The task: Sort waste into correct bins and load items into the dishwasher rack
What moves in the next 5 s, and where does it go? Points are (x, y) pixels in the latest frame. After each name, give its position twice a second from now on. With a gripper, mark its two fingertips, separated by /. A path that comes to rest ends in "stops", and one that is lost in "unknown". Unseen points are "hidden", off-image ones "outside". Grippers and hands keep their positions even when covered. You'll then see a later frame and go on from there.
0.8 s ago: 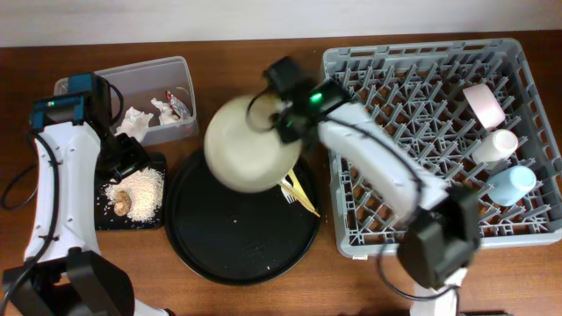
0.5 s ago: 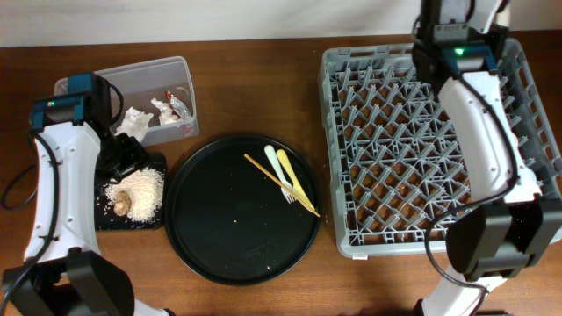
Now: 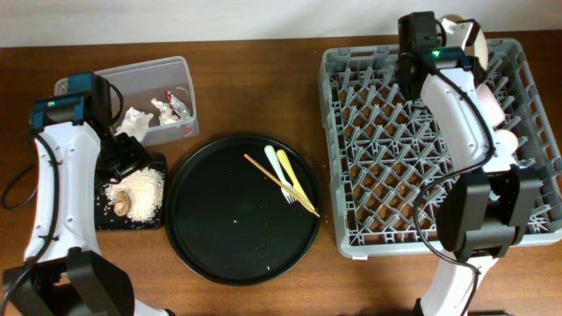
cream bowl: (468, 45) (435, 41) (422, 34) (406, 96) (405, 100) stops
wooden chopsticks: (282, 185) (282, 185) (282, 185) (282, 185) (305, 164) (329, 141) (360, 133) (349, 169) stops
white plastic fork: (280, 174) (280, 174) (280, 174) (280, 174) (282, 175) (284, 176) (285, 177) (285, 177) (283, 174) (285, 166) (371, 161)
round black tray: (242, 209) (242, 209) (242, 209) (242, 209) (244, 210) (246, 212) (248, 213) (248, 213) (248, 214) stops
robot's right gripper: (474, 76)/(483, 76) (410, 108)/(439, 107) (447, 71)/(455, 72) (440, 93)/(454, 94) (272, 195)/(289, 176) (289, 202)/(290, 202) (366, 150)/(366, 150) (331, 143)/(349, 139) (277, 189)/(289, 181) (284, 185)/(284, 185) (364, 163)/(364, 163)

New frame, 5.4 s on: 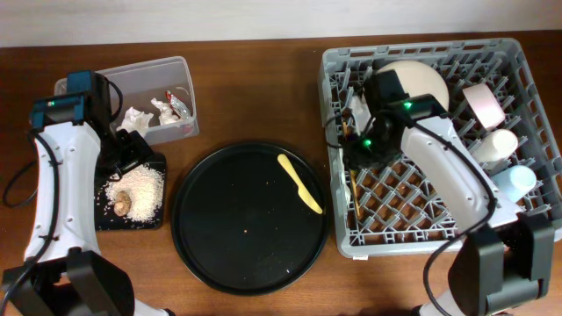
yellow plastic knife: (300, 183) (302, 183) (318, 178) (334, 172) (350, 167) stops
robot's left gripper: (104, 190)/(144, 165) (105, 189)/(145, 164) (108, 193)/(148, 169) (109, 194)/(148, 169) (148, 159)/(192, 145) (124, 205)/(176, 193) (115, 222)/(168, 209) (115, 222)/(168, 210) (115, 223)/(168, 210) (141, 203)/(188, 199) (144, 202)/(191, 199)
robot's right gripper: (344, 161)/(363, 158) (293, 192)/(311, 177) (306, 190)/(307, 190) (359, 152)/(360, 152) (355, 124)/(388, 119) (420, 168)/(469, 171) (396, 190)/(445, 182) (389, 196)/(435, 188) stops

